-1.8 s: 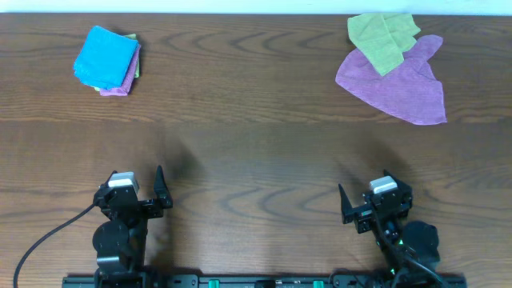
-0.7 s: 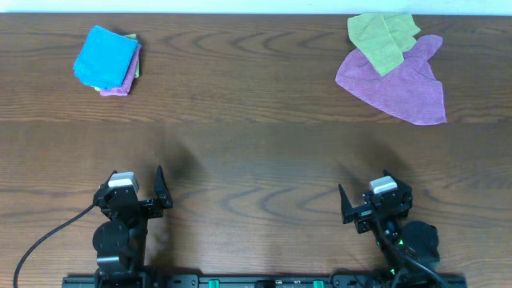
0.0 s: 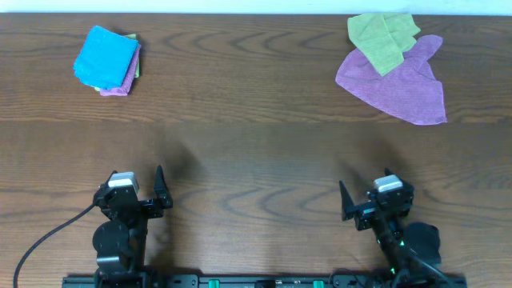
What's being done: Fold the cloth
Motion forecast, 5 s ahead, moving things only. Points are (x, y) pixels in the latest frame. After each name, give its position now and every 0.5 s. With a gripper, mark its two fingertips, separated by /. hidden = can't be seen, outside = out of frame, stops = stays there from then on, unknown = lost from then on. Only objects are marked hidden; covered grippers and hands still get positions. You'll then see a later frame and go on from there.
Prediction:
purple cloth: (394, 80) (394, 80) (394, 80) (394, 80) (394, 80) (394, 80) (392, 76) (346, 83) (273, 98) (296, 112) (290, 133)
green cloth: (382, 40) (382, 40) (382, 40) (382, 40) (382, 40) (382, 40) (382, 40) (384, 45) (386, 53) stops
robot's right gripper: (342, 182)/(384, 170) (346, 157)/(384, 154) (352, 87)/(390, 91) (401, 99)/(432, 114) (416, 111)/(441, 129) (425, 109)/(444, 125) (422, 113)/(422, 113) (435, 31)/(435, 31) (286, 47)/(286, 47) (314, 68)/(314, 68) (312, 64)/(312, 64)

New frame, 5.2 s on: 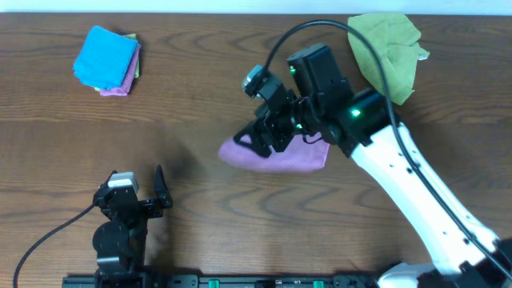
purple cloth: (285, 142) (283, 146) (283, 146) (283, 146) (283, 146) (283, 146) (282, 145) (279, 140) (277, 134) (274, 130) (274, 130)
robot's right gripper: (236, 140)/(258, 115) (285, 142)/(317, 122) (327, 151)/(363, 136) (302, 173)/(321, 168) (302, 167)/(319, 163) (304, 165)/(316, 162) (309, 158)/(309, 158) (294, 110)/(294, 110) (242, 102)/(271, 88) (292, 146)/(312, 136) (295, 154)/(309, 143)

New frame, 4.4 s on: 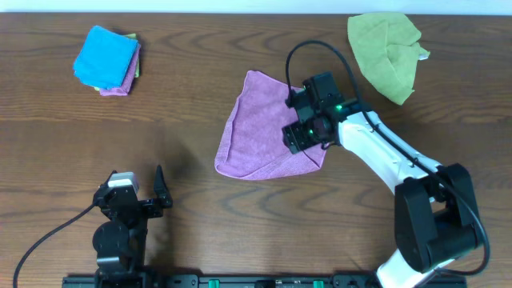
robot's left gripper: (118, 171)/(159, 167) (118, 171)/(159, 167) (118, 171)/(159, 167) (118, 171)/(159, 167) (118, 171)/(159, 167) (118, 171)/(159, 167) (118, 171)/(159, 167) (136, 171)/(169, 165) (151, 157)/(181, 158) (183, 133)/(219, 139) (194, 135)/(227, 151)
robot's right gripper: (287, 143)/(309, 134) (297, 151)/(311, 142) (290, 159)/(301, 148) (297, 163)/(297, 163) (292, 199)/(311, 189) (287, 192)/(309, 181) (269, 154)/(300, 137) (268, 126)/(299, 108) (311, 118)/(354, 92) (347, 126)/(393, 114) (333, 160)/(363, 157)

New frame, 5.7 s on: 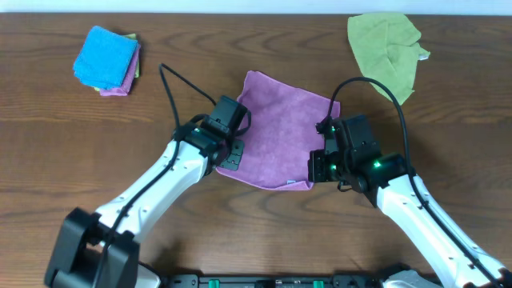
robot's left gripper: (226, 152)/(226, 152) (236, 157)/(237, 157) (228, 157)/(229, 157) (217, 158)/(218, 158) (210, 152)/(211, 152) (210, 151)/(211, 151) (210, 151)/(211, 151) (210, 151)/(211, 151) (210, 152)/(211, 152) (209, 165)/(209, 165) (207, 174)/(207, 174)
robot's right gripper: (310, 164)/(310, 164) (310, 166)/(310, 166) (311, 167)/(311, 167) (312, 172)/(312, 172) (312, 172)/(312, 172) (304, 170)/(304, 170) (300, 181)/(300, 181) (295, 195)/(295, 195) (297, 198)/(297, 198) (299, 202)/(299, 202) (309, 201)/(309, 201)

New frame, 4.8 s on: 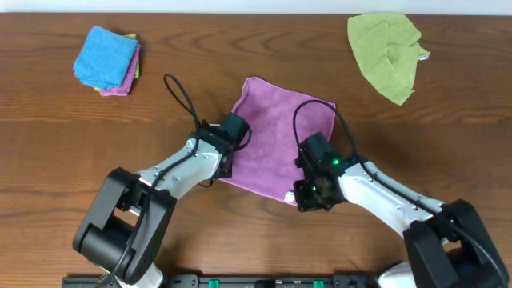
robot's left gripper: (206, 170)/(207, 170) (217, 183)/(218, 183) (226, 190)/(227, 190) (226, 195)/(226, 195) (218, 180)/(221, 180) (213, 186)/(236, 184) (216, 195)/(228, 195) (204, 184)/(222, 178) (211, 193)/(227, 186) (214, 191)/(231, 185) (218, 191)/(233, 185)
robot's right gripper: (304, 204)/(304, 204) (312, 198)/(312, 198) (324, 193)/(324, 193) (331, 191)/(331, 191) (332, 186)/(344, 186) (330, 185)/(345, 185) (336, 186)/(350, 189) (346, 178)/(360, 185) (333, 179)/(345, 186) (326, 186)/(338, 193) (320, 186)/(330, 192)

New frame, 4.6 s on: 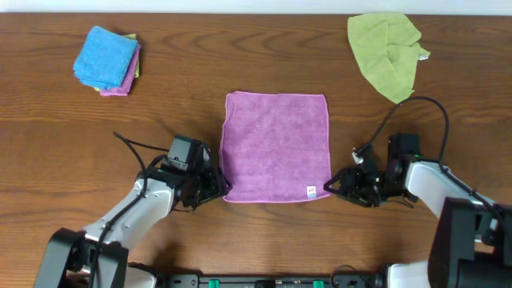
purple cloth: (276, 148) (276, 148) (276, 148) (277, 148) (276, 134) (275, 123) (273, 112) (273, 104) (273, 107) stops
robot's left gripper: (215, 193)/(232, 186) (219, 190)/(232, 185) (225, 189)/(229, 188) (231, 188)/(231, 187) (235, 148)/(235, 148) (224, 127)/(225, 127) (224, 92)/(224, 91) (222, 83)/(223, 83) (221, 105)/(222, 105) (209, 110)/(228, 107) (213, 77)/(214, 77)
robot's right gripper: (325, 188)/(337, 194) (320, 186)/(330, 192) (326, 195)/(327, 196) (324, 196)/(324, 196) (328, 157)/(328, 157) (321, 136)/(321, 136) (324, 108)/(324, 108) (326, 94)/(326, 94) (327, 110)/(327, 110) (317, 107)/(338, 114) (318, 92)/(318, 92)

